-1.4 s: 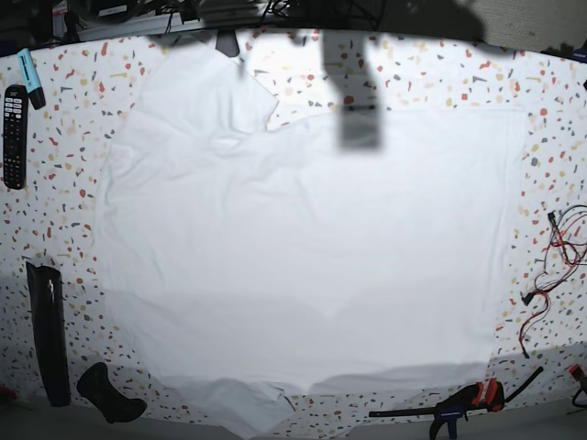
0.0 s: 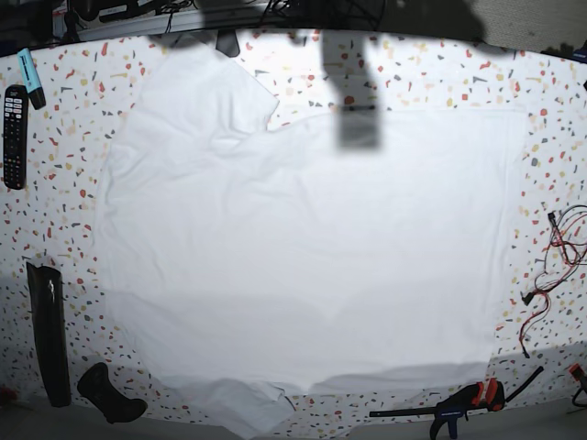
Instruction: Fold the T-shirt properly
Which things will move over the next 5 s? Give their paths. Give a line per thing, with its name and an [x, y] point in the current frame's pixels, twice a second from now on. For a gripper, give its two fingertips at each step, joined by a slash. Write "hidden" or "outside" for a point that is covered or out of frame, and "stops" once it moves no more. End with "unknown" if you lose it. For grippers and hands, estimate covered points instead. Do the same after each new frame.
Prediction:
robot's left gripper: outside outside outside outside [517, 82]/[503, 80] [525, 134]/[511, 132] [457, 113]/[447, 103] [466, 126]/[456, 114] [482, 120]/[472, 102] [484, 121]/[465, 90] [506, 119]/[495, 96]
robot's right gripper: outside outside outside [149, 16]/[137, 20] [155, 99]/[143, 105] [143, 149]/[130, 154] [155, 117]/[149, 126] [172, 47]/[169, 60] [174, 22]/[173, 35] [179, 14]/[177, 41] [184, 13]/[182, 41]

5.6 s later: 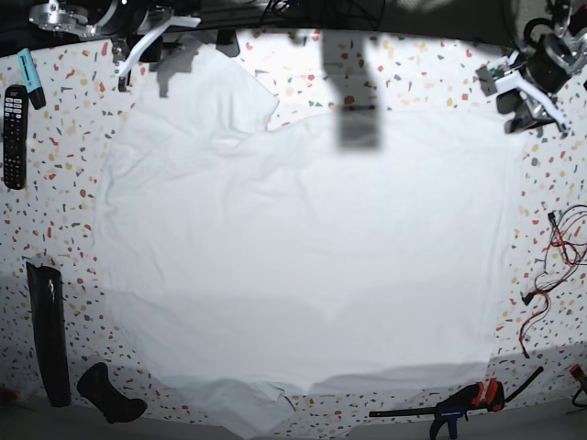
white T-shirt: [295, 242] [295, 242] [295, 242] [295, 242] [295, 243] [295, 243] [295, 244] [296, 245] [296, 251] [297, 268] [297, 285]
robot's left gripper: [505, 123]/[497, 105] [491, 114]/[491, 114] [486, 114]/[485, 114] [484, 114]/[484, 114] [484, 114]/[484, 114] [484, 114]/[484, 114] [484, 114]/[484, 114] [484, 114]/[484, 114] [477, 126]/[477, 125] [478, 185]/[477, 185] [481, 257]/[480, 257]
robot's right gripper: [187, 12]/[185, 40] [188, 12]/[186, 40] [189, 16]/[185, 49] [206, 34]/[197, 66] [203, 26]/[194, 56] [201, 33]/[193, 63] [193, 38]/[186, 67] [189, 48]/[188, 51] [198, 86]/[196, 89] [199, 178]/[197, 181] [194, 276]/[192, 277]

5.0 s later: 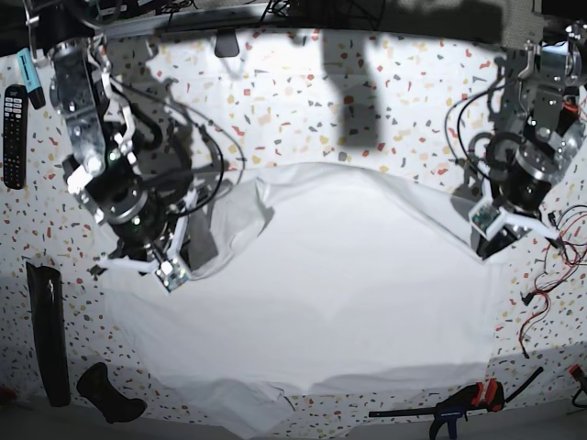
white T-shirt: [297, 285] [298, 298] [298, 305] stops
robot's left gripper: [481, 257]/[480, 257] [487, 280]/[487, 279] [477, 298]/[476, 298] [483, 297]/[482, 297] [483, 296]/[483, 296] [483, 296]/[483, 296] [483, 296]/[483, 296] [511, 334]/[490, 325] [484, 306]/[460, 298] [461, 288]/[444, 283] [467, 301]/[454, 299]
robot's right gripper: [194, 276]/[192, 277] [174, 336]/[172, 337] [205, 360]/[203, 362] [192, 356]/[191, 356] [173, 360]/[171, 361] [177, 360]/[163, 365] [165, 365]/[145, 373] [170, 357]/[149, 362] stops

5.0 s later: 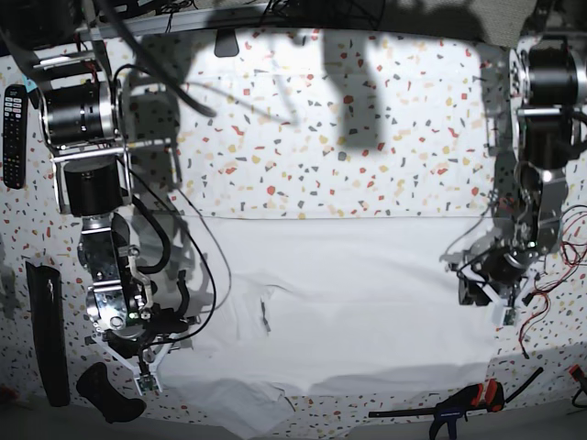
white T-shirt: [298, 308] [298, 308] [298, 308] [298, 308] [298, 308] [298, 308] [298, 308] [297, 306] [296, 300] [293, 290] [290, 286]
robot's left gripper: [467, 301]/[454, 299] [489, 319]/[476, 317] [475, 276]/[462, 271] [479, 273]/[467, 269] [488, 288]/[476, 287] [481, 299]/[468, 296] [468, 298]/[457, 299] [447, 255]/[436, 255] [447, 236]/[434, 235] [445, 212]/[433, 210] [458, 249]/[445, 246]
robot's right gripper: [170, 356]/[149, 361] [170, 356]/[149, 360] [170, 354]/[150, 359] [170, 355]/[150, 360] [170, 355]/[150, 360] [171, 351]/[151, 356] [204, 286]/[185, 293] [208, 255]/[189, 262] [210, 248]/[191, 256] [206, 227]/[188, 236] [209, 217]/[190, 226]

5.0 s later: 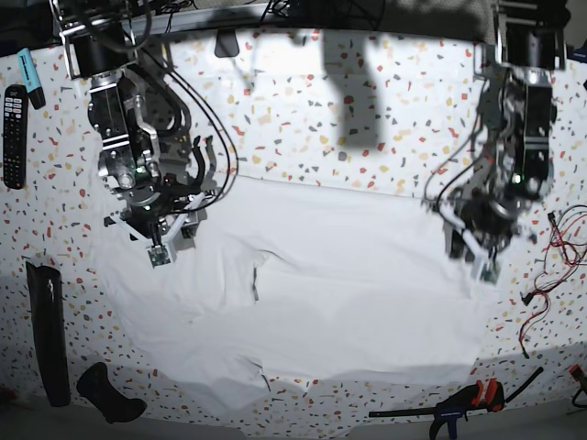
robot's left gripper: [458, 249]/[445, 246] [446, 252]/[435, 250] [444, 222]/[433, 219] [448, 211]/[437, 208] [448, 197]/[437, 193] [453, 317]/[442, 314] [467, 282]/[457, 281] [457, 251]/[447, 251] [453, 234]/[443, 232] [450, 231]/[439, 228] [446, 201]/[435, 198]
robot's right gripper: [209, 217]/[190, 226] [208, 216]/[190, 225] [210, 216]/[191, 227] [193, 225]/[173, 234] [193, 225]/[173, 234] [192, 227]/[173, 236] [192, 227]/[172, 236] [194, 233]/[174, 242] [201, 214]/[181, 225] [198, 199]/[180, 207] [190, 188]/[172, 196]

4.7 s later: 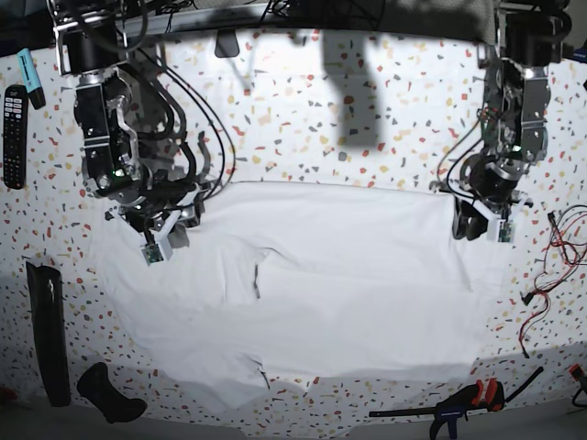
white T-shirt: [292, 283] [290, 275] [288, 267] [281, 240] [274, 206] [272, 180] [271, 171] [270, 168] stops
robot's left gripper: [450, 221]/[439, 218] [446, 197]/[436, 194] [446, 197]/[436, 194] [439, 155]/[429, 152] [432, 99]/[422, 94] [429, 65]/[419, 60] [430, 58]/[420, 53] [433, 58]/[422, 52] [435, 72]/[424, 66] [462, 127]/[449, 122] [492, 259]/[477, 255]
robot's right gripper: [199, 196]/[180, 204] [188, 178]/[171, 187] [189, 169]/[172, 179] [186, 150]/[169, 161] [159, 120]/[141, 130] [162, 89]/[144, 101] [164, 81]/[146, 93] [165, 77]/[147, 90] [170, 85]/[152, 100] [170, 112]/[150, 129] [162, 231]/[139, 248]

